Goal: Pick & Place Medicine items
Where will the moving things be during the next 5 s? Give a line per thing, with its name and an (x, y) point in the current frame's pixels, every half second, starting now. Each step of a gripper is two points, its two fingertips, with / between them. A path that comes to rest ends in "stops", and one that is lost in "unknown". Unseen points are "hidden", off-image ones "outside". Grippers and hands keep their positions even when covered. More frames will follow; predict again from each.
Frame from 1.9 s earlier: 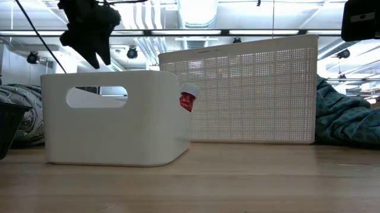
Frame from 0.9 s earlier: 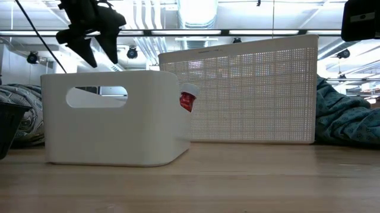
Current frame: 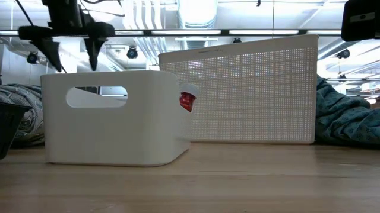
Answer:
robot's left gripper: (65, 72)/(96, 70) (24, 69)/(69, 74) (31, 81)/(71, 94) (47, 87)/(85, 98) (36, 99)/(73, 115) (47, 100)/(81, 116) (61, 98)/(98, 106) (55, 110)/(91, 123) (43, 113)/(76, 133) (29, 117)/(62, 139) (13, 113)/(45, 138)

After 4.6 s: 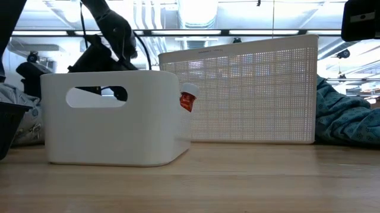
gray patterned cloth bundle: (20, 117) (15, 115) (12, 114) (10, 112) (10, 112) (10, 112) (9, 110) (9, 109) (18, 107) (33, 104) (51, 99)
robot's left gripper: (27, 116)/(60, 139) (9, 115)/(42, 140) (8, 116)/(38, 140) (7, 120)/(33, 140) (7, 121)/(34, 141) (9, 121)/(33, 141) (11, 123)/(30, 138) (15, 126)/(25, 134) (16, 126)/(26, 134) (45, 109)/(53, 116) (78, 98)/(86, 104)

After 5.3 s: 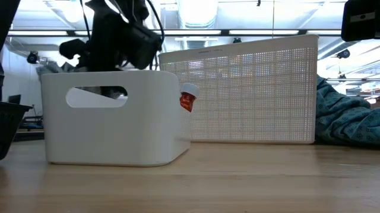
gray patterned cloth bundle: (74, 93) (96, 54) (111, 16) (147, 5) (193, 15) (222, 38) (229, 72) (228, 101) (227, 111) stops
robot's left gripper: (94, 89)/(102, 94) (111, 55)/(119, 57) (122, 7)/(131, 7) outside outside (224, 35)/(227, 31) (226, 63)/(230, 60) (215, 83)/(219, 81) (211, 91)/(215, 90) (211, 91)/(219, 87) (213, 89)/(222, 84)

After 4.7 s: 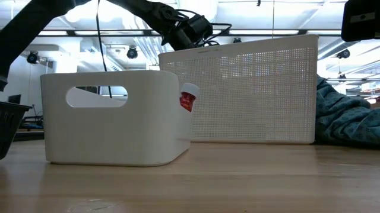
robot's left gripper: (211, 90)/(221, 86) (214, 88)/(224, 82) (209, 45)/(219, 33) (186, 9)/outside (141, 13)/outside (118, 17)/(116, 3) (119, 28)/(117, 17) (119, 57)/(117, 49) (118, 78)/(116, 70) (107, 67)/(103, 62) (103, 60)/(97, 55)

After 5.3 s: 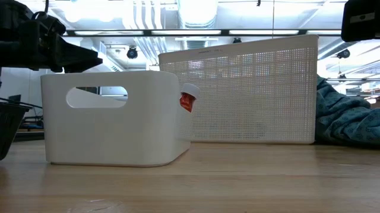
robot's right gripper: outside outside outside outside outside outside outside outside outside outside/(345, 15) outside/(345, 32)

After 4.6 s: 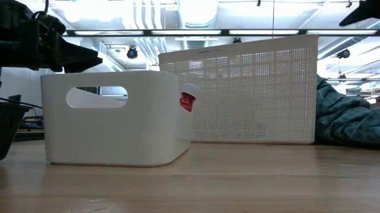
robot's right gripper: outside/(344, 22) (340, 0)/(345, 32) (351, 8)/(351, 37) (358, 34)/(363, 49) (349, 7)/(344, 28) outside/(334, 25) (349, 11)/(332, 30) (341, 35)/(329, 44) (326, 7)/(326, 33) (319, 57)/(340, 79) (309, 61)/(332, 82)

